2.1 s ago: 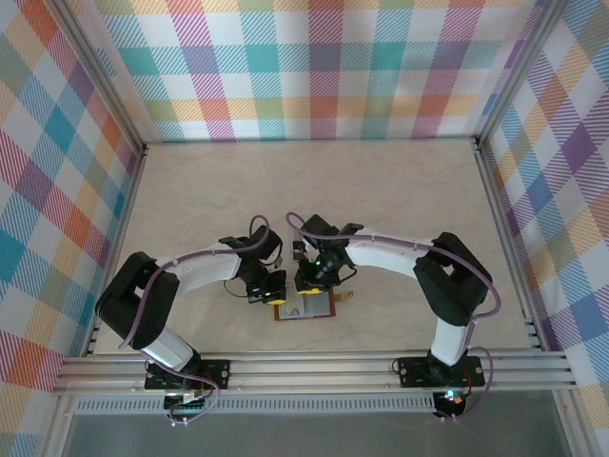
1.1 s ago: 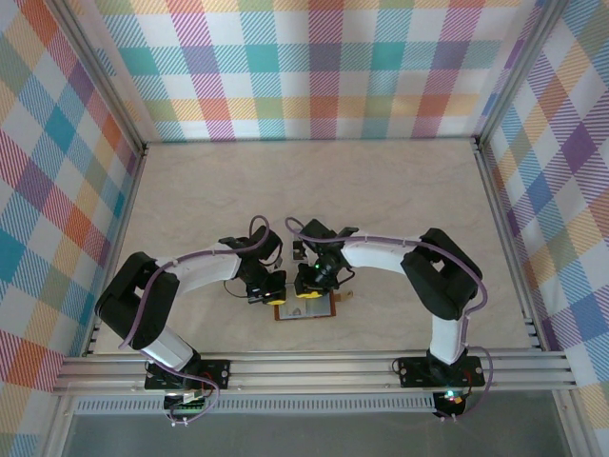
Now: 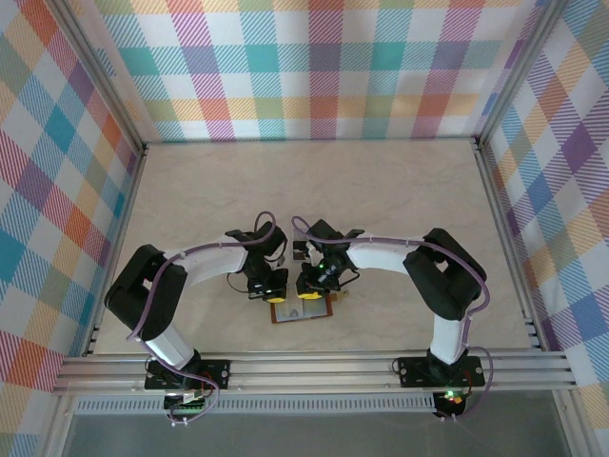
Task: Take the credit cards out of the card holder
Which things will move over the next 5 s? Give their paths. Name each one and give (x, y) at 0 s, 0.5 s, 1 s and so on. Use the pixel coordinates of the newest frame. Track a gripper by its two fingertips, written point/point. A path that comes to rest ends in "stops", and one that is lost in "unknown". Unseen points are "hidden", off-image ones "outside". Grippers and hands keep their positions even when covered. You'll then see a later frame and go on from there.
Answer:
white credit card: (294, 302) (294, 302) (295, 301) (301, 297) (314, 287) (315, 265) (314, 239) (312, 234) stops
robot's left gripper: (284, 300)/(284, 300) (284, 300)/(284, 300) (285, 300)/(285, 300) (286, 300)/(286, 300) (283, 293)/(284, 293) (272, 287)/(273, 287) (266, 287)/(267, 286) stops
robot's right gripper: (298, 292)/(303, 292) (296, 293)/(301, 294) (298, 290)/(299, 291) (310, 287)/(310, 287) (320, 274)/(320, 274) (317, 249)/(317, 248) (325, 234)/(325, 233) (314, 219)/(314, 219) (310, 226)/(310, 226) stops

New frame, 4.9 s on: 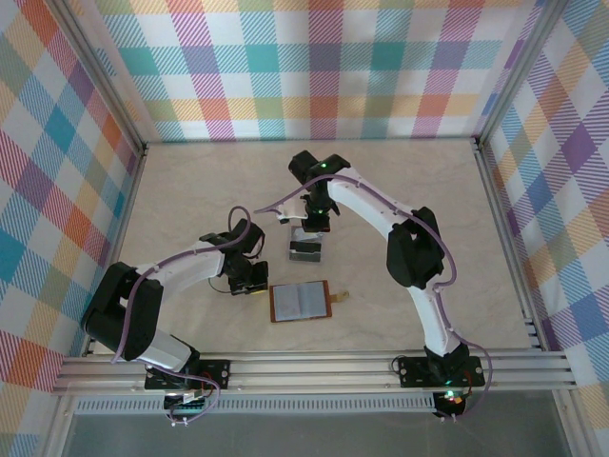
robot's left gripper: (265, 288)/(265, 288) (265, 289)/(266, 289) (265, 290)/(266, 290) (266, 291)/(266, 291) (266, 291)/(267, 290) (267, 290)/(268, 290) (268, 289)/(268, 289) (268, 289)/(268, 289) (268, 289)/(268, 289) (271, 290)/(271, 290) (275, 296)/(275, 296)
robot's right gripper: (310, 224)/(310, 224) (313, 222)/(313, 221) (313, 218)/(313, 218) (313, 222)/(313, 222) (310, 222)/(312, 214) (310, 219)/(314, 210) (309, 210)/(313, 200) (311, 217)/(315, 207) (303, 216)/(306, 205) (295, 213)/(299, 200) (291, 224)/(299, 219)

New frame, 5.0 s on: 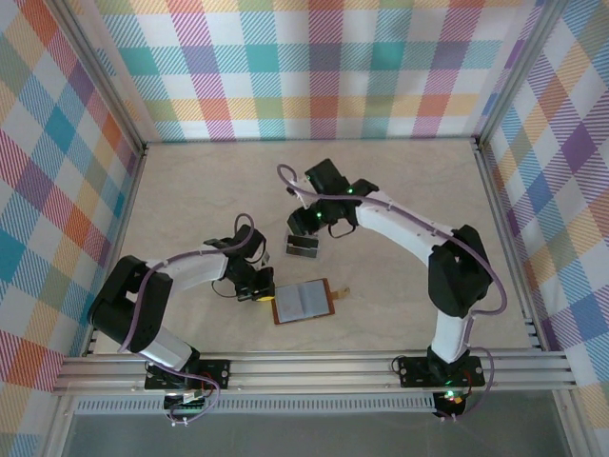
robot's right gripper: (291, 222)/(299, 218) (287, 286)/(290, 285) (279, 305)/(281, 305) (286, 300)/(296, 299) (301, 296)/(316, 293) (309, 289)/(326, 285) (315, 283)/(331, 281) (316, 288)/(330, 286) (300, 283)/(308, 282) (287, 287)/(292, 287) (290, 290)/(296, 290)

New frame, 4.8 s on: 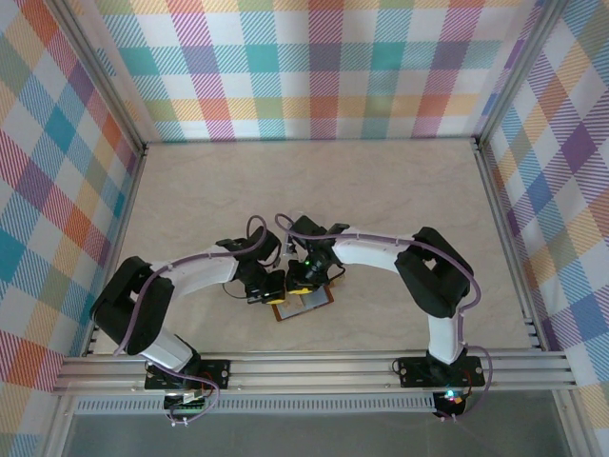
pale pink patterned credit card: (290, 300) (292, 299) (296, 299) (296, 298) (296, 298) (295, 298) (293, 296) (292, 296) (300, 295) (309, 295) (315, 288)
robot's right gripper: (289, 287)/(295, 287) (292, 288)/(298, 288) (295, 288)/(303, 287) (298, 282)/(306, 282) (298, 286)/(307, 286) (295, 288)/(301, 289) (294, 287)/(297, 288) (294, 288)/(297, 289) (294, 290)/(295, 290) (306, 287)/(308, 287) (321, 279)/(322, 279)

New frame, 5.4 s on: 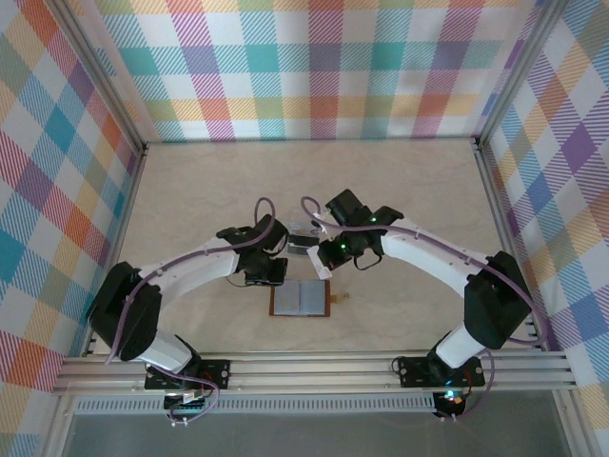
pale pink patterned credit card: (320, 262) (314, 222) (307, 213) stops
robot's left gripper: (279, 280)/(280, 280) (261, 290)/(261, 290) (261, 289)/(261, 289) (261, 291)/(261, 291) (261, 291)/(261, 291) (261, 291)/(261, 291) (261, 291)/(261, 291) (260, 292)/(260, 292) (261, 291)/(261, 291) (263, 296)/(263, 296) (265, 299)/(266, 299)
robot's right gripper: (323, 253)/(323, 253) (316, 209)/(316, 209) (309, 202)/(309, 202) (308, 211)/(309, 207) (306, 203)/(307, 196) (305, 214)/(308, 203) (309, 220)/(312, 209) (309, 206)/(313, 195) (309, 195)/(313, 183) (309, 205)/(312, 193) (310, 209)/(315, 198)

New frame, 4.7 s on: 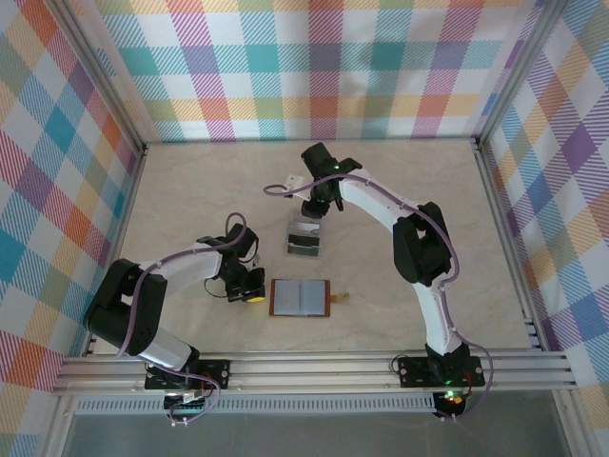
brown leather card holder: (300, 298) (300, 298) (300, 298) (300, 298) (300, 298) (301, 298) (304, 298) (304, 298) (304, 298) (305, 298) (313, 297)
robot's left gripper: (263, 296)/(263, 296) (266, 299)/(266, 299) (266, 299)/(266, 299) (267, 300)/(267, 300) (268, 300)/(268, 300) (270, 300)/(270, 300) (274, 303)/(274, 303) (276, 300)/(276, 300) (279, 302)/(279, 302) (278, 307)/(278, 307) (278, 308)/(279, 308)
robot's right gripper: (309, 206)/(312, 195) (311, 204)/(316, 194) (307, 201)/(313, 191) (305, 206)/(310, 196) (309, 205)/(314, 195) (308, 212)/(313, 201) (308, 217)/(313, 207) (298, 245)/(302, 242) (288, 284)/(291, 284) (281, 293)/(285, 294) (285, 292)/(297, 292)

